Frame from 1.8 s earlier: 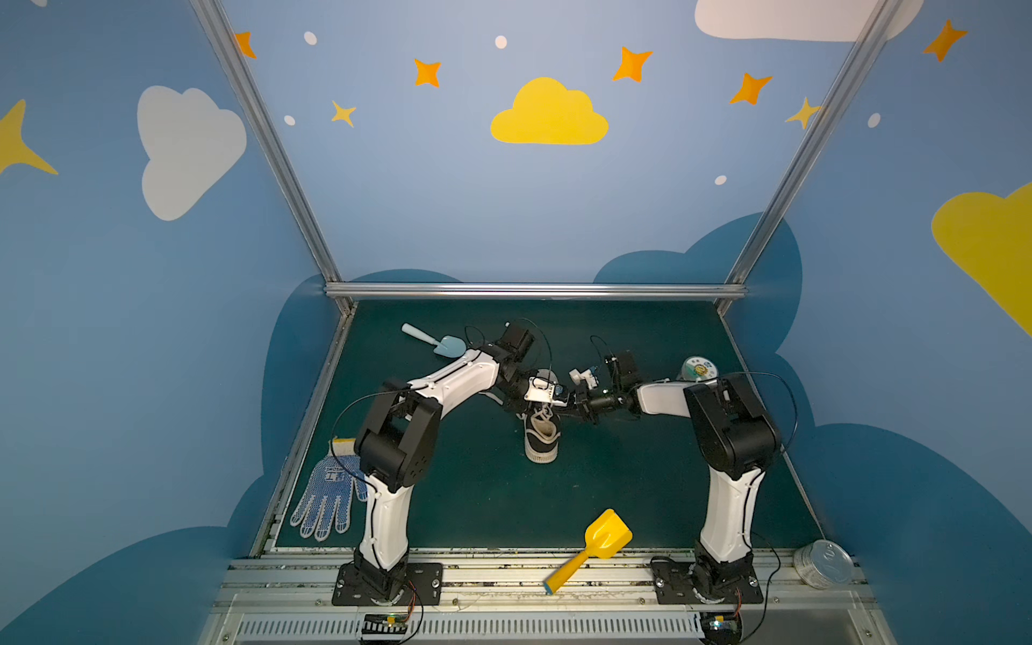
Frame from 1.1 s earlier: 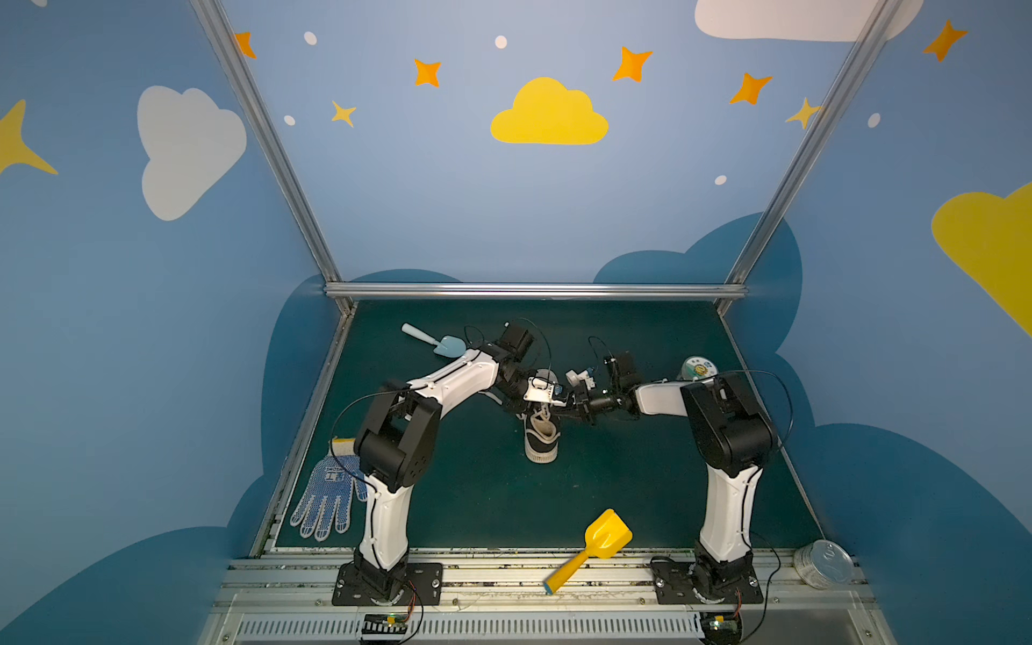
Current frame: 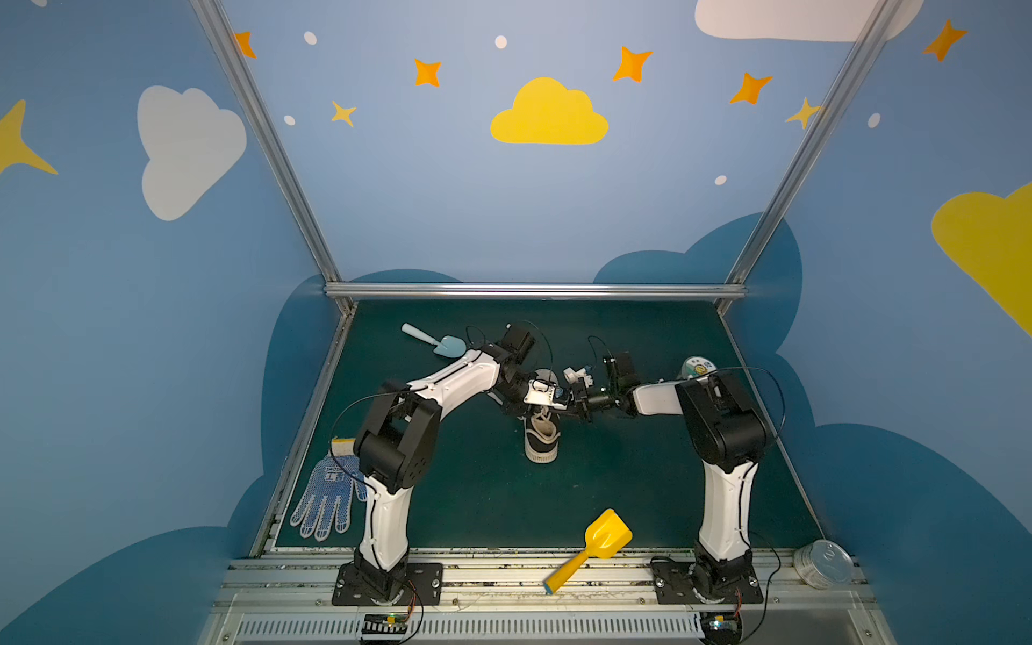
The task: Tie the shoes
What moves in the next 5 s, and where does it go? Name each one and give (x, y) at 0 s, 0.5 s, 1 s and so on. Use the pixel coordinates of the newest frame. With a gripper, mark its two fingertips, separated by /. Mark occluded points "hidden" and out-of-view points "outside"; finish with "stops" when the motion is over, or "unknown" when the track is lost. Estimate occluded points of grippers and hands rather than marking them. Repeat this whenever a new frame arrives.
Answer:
left gripper: (527, 419)/(534, 416) (527, 419)/(534, 416) (527, 417)/(534, 414) (527, 414)/(534, 411) (526, 410)/(533, 406) (522, 397)/(530, 394) (532, 399)/(540, 396) (543, 401)/(549, 398) stops

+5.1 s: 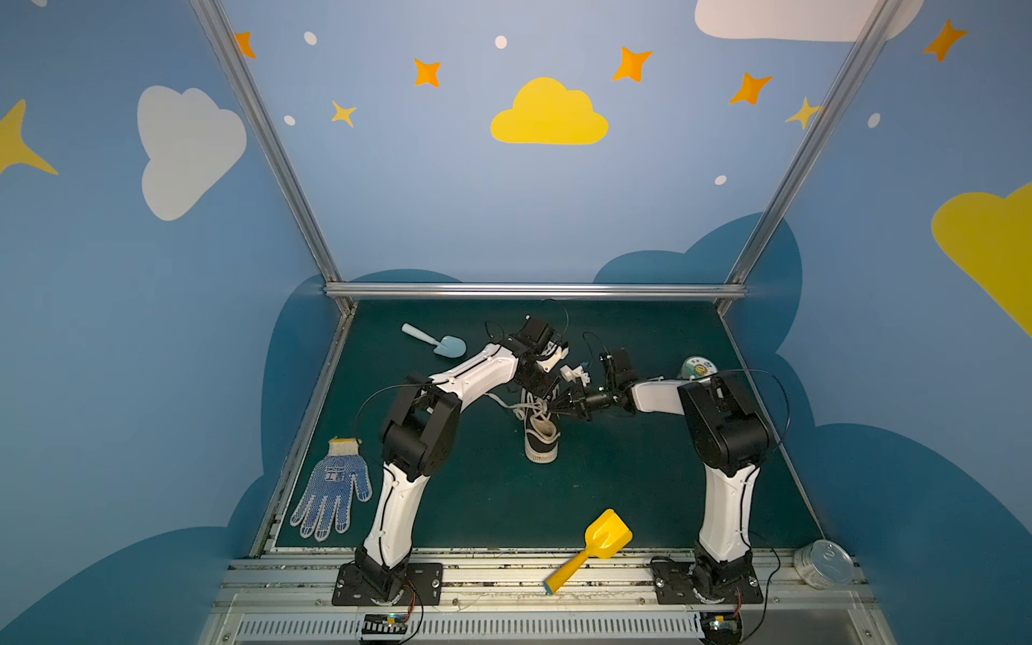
left gripper: (547, 398)/(552, 395) (545, 396)/(549, 394) (543, 394)/(546, 392) (539, 391)/(542, 389) (534, 388)/(537, 386) (528, 387)/(532, 385) (521, 386)/(524, 384) stops
right gripper: (550, 408)/(552, 411) (553, 408)/(555, 411) (556, 408)/(557, 411) (560, 410)/(562, 413) (570, 415)/(572, 418) (580, 419)/(581, 422) (582, 420)/(584, 424) stops

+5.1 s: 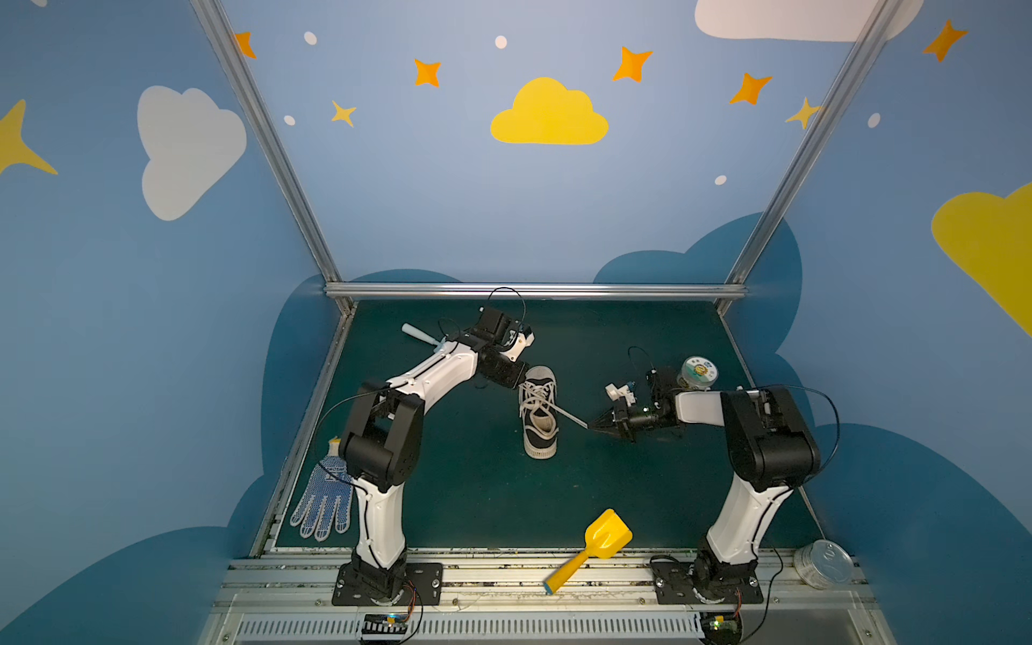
left gripper: (518, 387)/(521, 385) (516, 392)/(521, 387) (522, 391)/(529, 381) (530, 407)/(540, 399) (534, 415)/(544, 410) (532, 411)/(537, 408) (524, 413)/(528, 410) (507, 413)/(510, 410) (496, 415)/(499, 412) (503, 420)/(506, 417) (503, 425)/(506, 422)
right gripper: (587, 424)/(589, 427) (584, 424)/(585, 427) (593, 419)/(595, 429) (598, 418)/(599, 428) (598, 418)/(600, 427) (594, 406)/(597, 415) (563, 388)/(567, 396) (548, 382)/(551, 390) (539, 381)/(542, 388) (538, 382)/(543, 389) (533, 390)/(539, 397)

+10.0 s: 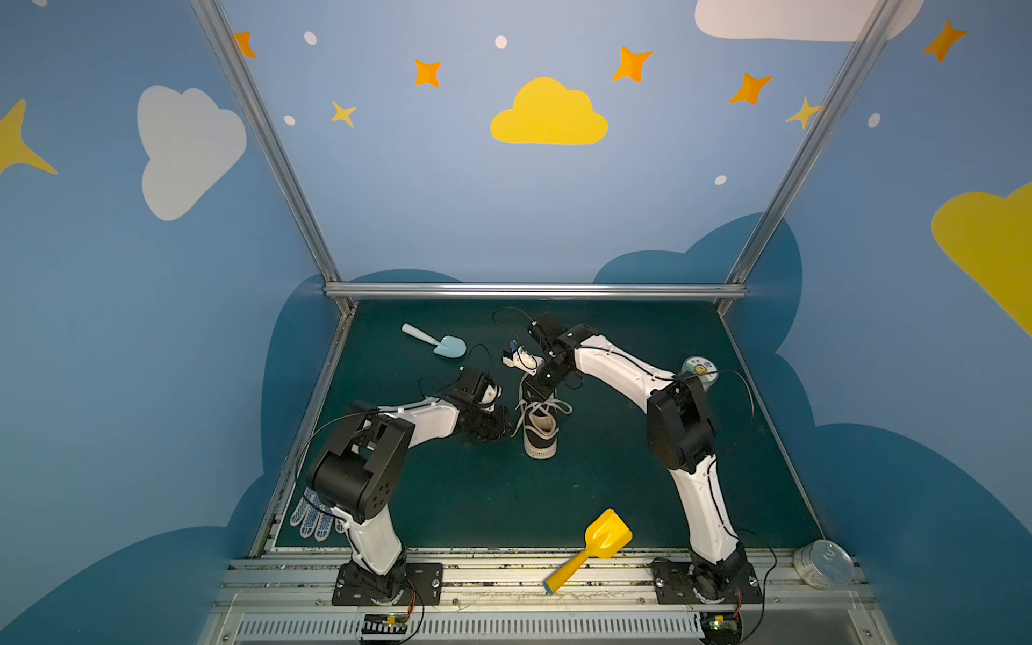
left gripper: (510, 435)/(513, 432) (510, 434)/(513, 431) (507, 419)/(510, 416) (512, 398)/(515, 395) (522, 379)/(525, 376) (539, 368)/(542, 365) (553, 364)/(556, 361) (553, 368)/(557, 365) (554, 370)/(558, 366) (543, 363)/(547, 355) (528, 384)/(533, 374)
right gripper: (524, 395)/(531, 400) (524, 395)/(531, 400) (528, 392)/(535, 397) (530, 389)/(537, 394) (531, 389)/(537, 393) (539, 380)/(544, 386) (559, 369)/(566, 376) (553, 370)/(557, 376) (552, 373)/(555, 378) stops

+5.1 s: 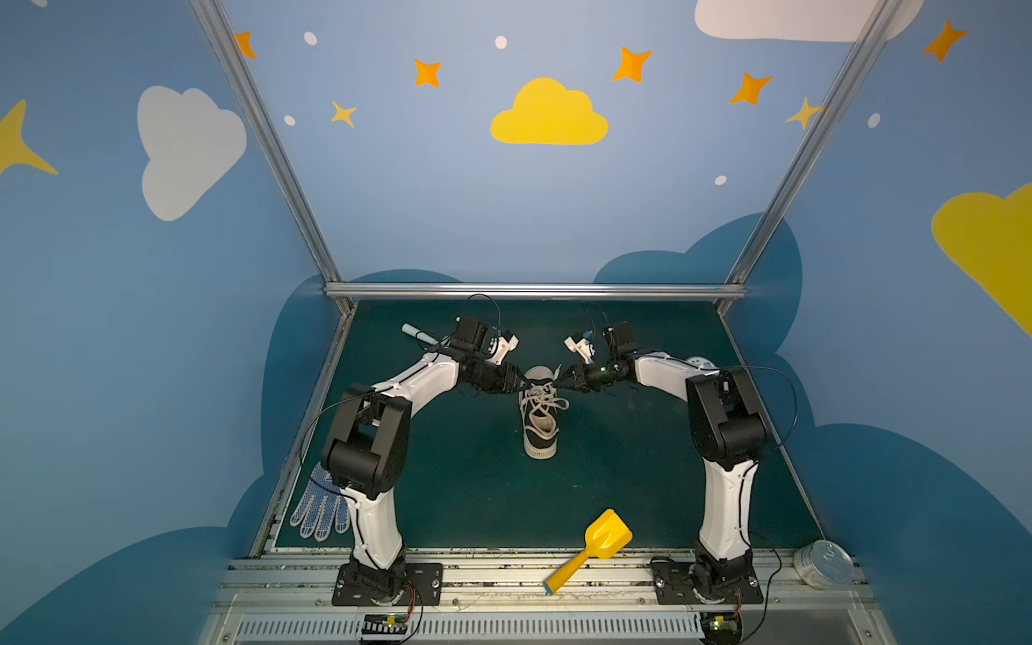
left gripper: (526, 390)/(531, 381) (532, 394)/(537, 386) (534, 395)/(539, 390) (531, 394)/(537, 388) (528, 394)/(535, 386) (541, 394)/(548, 386) (558, 397)/(566, 390) (548, 405)/(557, 401) (538, 400)/(543, 397) (529, 395)/(534, 392) (521, 395)/(526, 392)
right gripper: (555, 381)/(556, 384) (555, 381)/(556, 385) (555, 382)/(556, 385) (563, 385)/(566, 388) (572, 388)/(575, 391) stops

